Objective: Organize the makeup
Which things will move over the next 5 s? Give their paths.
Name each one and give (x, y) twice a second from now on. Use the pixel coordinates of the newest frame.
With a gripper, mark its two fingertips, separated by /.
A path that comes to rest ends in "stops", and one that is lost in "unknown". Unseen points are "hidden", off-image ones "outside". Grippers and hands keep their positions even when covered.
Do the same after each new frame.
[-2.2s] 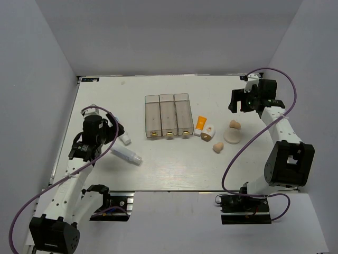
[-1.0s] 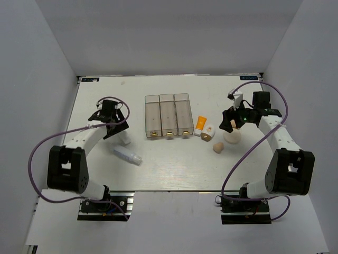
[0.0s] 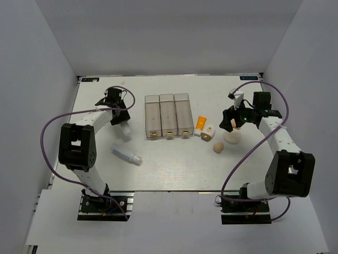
white bottle with blue and pink label: (122, 121) (142, 103) (154, 112) (155, 116) stops
pale translucent bottle with clear cap: (126, 154) (126, 154) (126, 154) (126, 154) (126, 154) (126, 154) (127, 152) (137, 124) (148, 105) (150, 114) (149, 115)
robot's left gripper: (119, 122)/(127, 119) (142, 98)/(149, 96) (151, 111)/(158, 109) (150, 108)/(158, 106) (124, 126)/(131, 118) (119, 155)/(128, 142) (123, 154)/(127, 148) (134, 118)/(139, 113) (149, 106)/(156, 104) (146, 111)/(157, 108) (147, 103)/(157, 100)
robot's right gripper: (220, 125)/(230, 117) (223, 122)/(226, 120) (223, 122)/(226, 120) (223, 122)/(226, 120) (219, 126)/(229, 118) (218, 128)/(228, 120) (219, 127)/(229, 119) (219, 126)/(228, 119) (219, 127)/(228, 119) (218, 127)/(229, 120) (225, 129)/(237, 125)

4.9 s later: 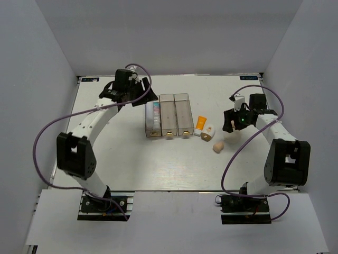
round beige powder puff: (232, 136) (232, 136) (232, 136) (230, 132) (216, 121) (187, 105) (172, 106) (170, 112) (171, 113) hidden hidden
robot's left gripper: (147, 101)/(157, 98) (145, 122)/(155, 118) (145, 119)/(155, 115) (149, 119)/(159, 115) (154, 119)/(163, 116) (152, 119)/(162, 116) (145, 122)/(156, 119) (145, 123)/(156, 119) (145, 123)/(156, 120) (155, 121)/(162, 119) (197, 129)/(204, 130)
robot's right gripper: (224, 129)/(235, 125) (233, 130)/(243, 128) (234, 138)/(241, 137) (236, 137)/(236, 137) (228, 121)/(228, 121) (191, 104)/(191, 104) (175, 107)/(175, 107) (172, 110)/(175, 107) (168, 113)/(175, 106) (182, 98)/(185, 96) (226, 115)/(231, 115)

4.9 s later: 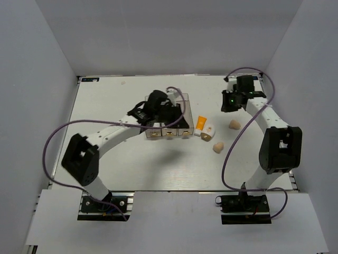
beige makeup sponge: (218, 148) (218, 148) (213, 141) (202, 126) (191, 111) (174, 113) (171, 121) (172, 127) stops
beige makeup sponge: (235, 125) (235, 125) (235, 125) (235, 125) (235, 125) (235, 125) (235, 125) (235, 125) (234, 122) (216, 119) (185, 121)
robot's left gripper: (187, 127)/(189, 127) (215, 141)/(224, 146) (215, 143)/(222, 148) (218, 147)/(218, 147) (208, 119)/(208, 119) (173, 116)/(173, 116) (162, 120)/(170, 120) (162, 115)/(171, 115) (155, 118)/(164, 117) (149, 125)/(157, 123) (145, 126)/(154, 124)
robot's right gripper: (221, 110)/(223, 110) (235, 116)/(243, 117) (237, 117)/(244, 118) (236, 116)/(243, 117) (234, 121)/(243, 121) (233, 123)/(240, 122) (228, 125)/(236, 123) (230, 125)/(238, 122) (235, 122)/(236, 122) (211, 102)/(211, 102) (170, 112)/(170, 112)

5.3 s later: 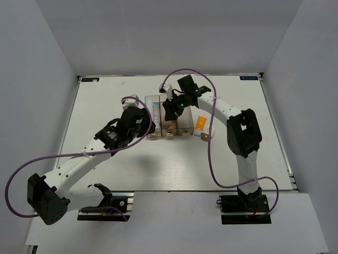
squat white bottle with gold cap: (208, 132) (208, 132) (208, 132) (208, 132) (208, 132) (208, 132) (208, 135) (206, 130) (192, 115) (186, 105) hidden
robot's right gripper: (165, 119)/(169, 113) (177, 112)/(177, 112) (204, 131)/(203, 121) (215, 137)/(208, 123) (213, 138)/(205, 125) (213, 138)/(205, 126) (214, 139)/(206, 130) (213, 143)/(206, 133) (195, 122)/(193, 110) (186, 109)/(189, 97) (187, 109)/(190, 98)

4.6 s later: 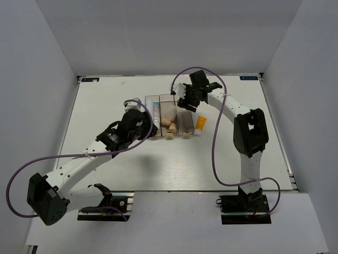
orange tube with white cap: (200, 126) (200, 126) (200, 126) (200, 126) (200, 126) (200, 126) (200, 126) (201, 126) (201, 121) (190, 99) (184, 118)
robot's left gripper: (148, 130)/(157, 128) (148, 130)/(156, 128) (148, 130)/(156, 128) (159, 127)/(167, 126) (196, 122)/(199, 123) (184, 128)/(191, 129) (173, 128)/(181, 129) (170, 129)/(178, 129) (168, 128)/(176, 128) (166, 128)/(174, 128) (163, 128)/(171, 128)
robot's right gripper: (187, 109)/(190, 97) (187, 110)/(190, 99) (187, 112)/(190, 98) (188, 104)/(190, 99) (213, 104)/(220, 102) (196, 120)/(208, 121) (198, 121)/(210, 123) (197, 124)/(206, 126) (204, 124)/(208, 124) (187, 96)/(190, 95) (178, 107)/(190, 106)

